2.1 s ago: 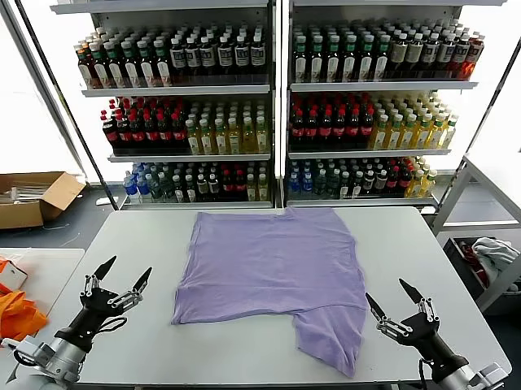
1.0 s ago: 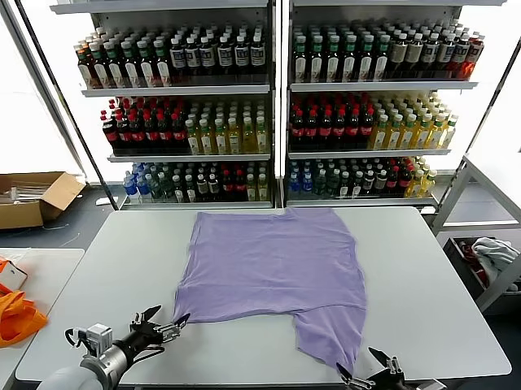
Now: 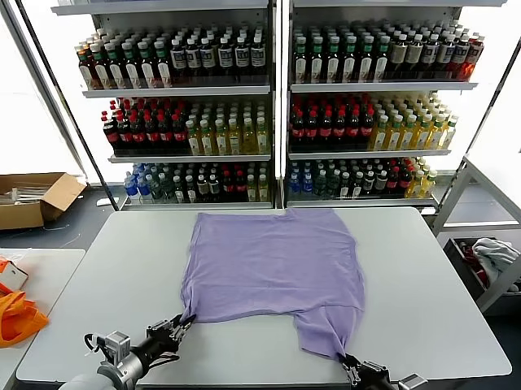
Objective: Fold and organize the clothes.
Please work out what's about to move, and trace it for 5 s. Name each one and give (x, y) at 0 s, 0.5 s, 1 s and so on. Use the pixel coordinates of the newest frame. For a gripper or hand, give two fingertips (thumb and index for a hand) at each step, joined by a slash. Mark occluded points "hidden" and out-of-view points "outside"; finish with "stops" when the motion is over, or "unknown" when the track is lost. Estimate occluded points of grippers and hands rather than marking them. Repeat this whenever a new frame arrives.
purple T-shirt: (276, 274) (274, 278) (273, 282) (272, 273) (271, 267) (271, 261) (271, 260) (271, 260) (270, 264) (263, 279) (255, 299)
robot's left gripper: (191, 319)/(195, 321) (184, 320)/(185, 321) (180, 316)/(182, 317) (186, 288)/(187, 289) (187, 265)/(189, 265) (176, 264)/(189, 263) (170, 281)/(195, 280) (180, 285)/(192, 284) (180, 290)/(181, 290) (161, 313)/(163, 313) (134, 326)/(146, 326)
robot's right gripper: (339, 357)/(337, 358) (341, 365)/(339, 367) (341, 349)/(339, 350) (348, 294)/(346, 295) (347, 261)/(344, 262) (357, 255)/(338, 258) (369, 287)/(341, 291) (357, 302)/(347, 303) (350, 308)/(348, 308) (350, 332)/(348, 332) (357, 337)/(344, 339)

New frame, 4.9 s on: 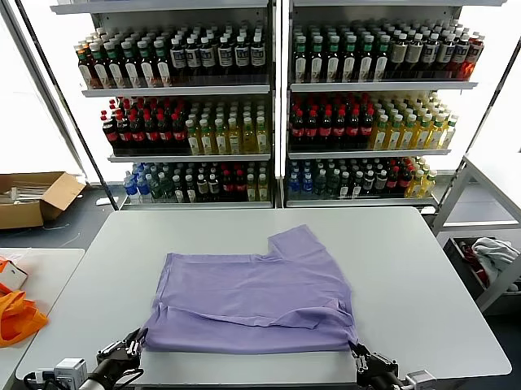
purple T-shirt: (256, 299) (255, 300) (255, 300) (255, 300) (255, 300) (255, 300) (254, 300) (252, 298) (252, 300) (249, 313) (250, 316)
human hand: outside outside outside (519, 219)/(503, 222) (518, 223)/(498, 229) (518, 218)/(501, 235) (519, 222)/(509, 227) outside outside outside outside
robot's left gripper: (140, 328)/(148, 327) (117, 304)/(145, 306) (147, 270)/(174, 277) (163, 253)/(187, 258) (164, 253)/(188, 256) (170, 258)/(184, 261) (178, 257)/(180, 257) (172, 247)/(173, 247) (167, 254)/(168, 254) (165, 286)/(166, 286) (148, 293)/(160, 297)
robot's right gripper: (353, 342)/(345, 344) (369, 289)/(341, 294) (340, 238)/(314, 244) (327, 227)/(303, 231) (316, 232)/(296, 236) (303, 238)/(297, 239) (300, 233)/(298, 233) (302, 226)/(301, 226) (316, 244)/(315, 244) (325, 287)/(323, 288) (353, 284)/(333, 290)

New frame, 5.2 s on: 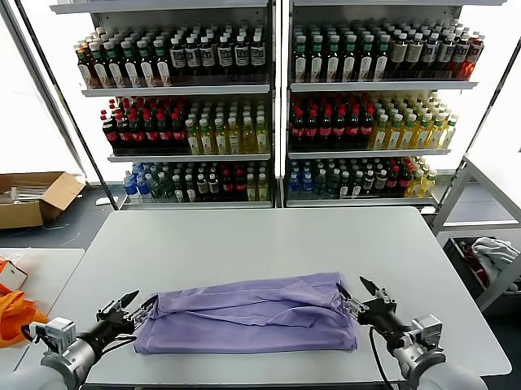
purple T-shirt: (251, 317) (251, 317) (251, 317) (222, 315) (194, 313) stops
robot's left gripper: (139, 291)/(159, 295) (133, 308)/(166, 305) (145, 321)/(164, 317) (157, 320)/(159, 320) (76, 297)/(78, 297) (89, 265)/(92, 265) (186, 278)/(188, 278) (213, 284)/(224, 285) (170, 277)/(199, 277) (128, 285)/(160, 282) (142, 301)/(161, 298)
robot's right gripper: (367, 277)/(340, 284) (388, 277)/(355, 284) (396, 278)/(364, 282) (398, 274)/(367, 276) (396, 272)/(365, 274) (395, 274)/(364, 276) (394, 277)/(363, 280) (387, 282)/(355, 285) (384, 281)/(352, 285) (382, 280)/(351, 284) (388, 273)/(356, 277)

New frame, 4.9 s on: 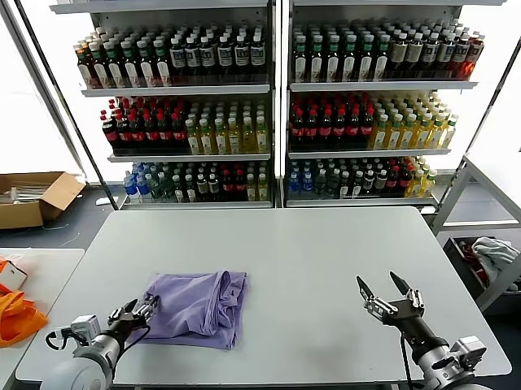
purple T-shirt: (191, 310) (192, 310) (112, 302) (77, 291) (161, 291) (207, 292) (206, 292) (205, 292) (222, 293) (260, 292) (280, 291)
robot's left gripper: (139, 299)/(160, 296) (153, 300)/(156, 300) (38, 283)/(41, 282) (62, 259)/(65, 259) (210, 278)/(213, 278) (245, 262)/(259, 261) (207, 243)/(234, 241) (201, 250)/(228, 247) (193, 250)/(221, 248) stops
robot's right gripper: (388, 275)/(356, 279) (396, 269)/(363, 273) (393, 268)/(360, 273) (394, 271)/(362, 275) (393, 277)/(359, 281) (366, 281)/(335, 284) (292, 284)/(263, 287) (246, 291)/(227, 295) (249, 298)/(246, 299) (307, 292)/(303, 294) (331, 262)/(310, 270)

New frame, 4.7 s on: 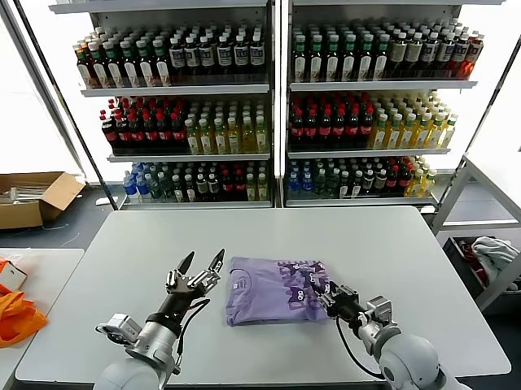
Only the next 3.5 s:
robot's left gripper: (196, 252)/(224, 249) (194, 253)/(221, 251) (194, 258)/(221, 255) (191, 255)/(219, 252) (182, 257)/(210, 253) (173, 255)/(201, 251) (149, 252)/(179, 250) (127, 260)/(160, 258)
robot's right gripper: (322, 282)/(311, 287) (327, 257)/(299, 266) (312, 279)/(284, 287) (289, 256)/(259, 264) (277, 275)/(249, 284) (293, 238)/(261, 245) (355, 232)/(320, 236) (394, 251)/(357, 253)

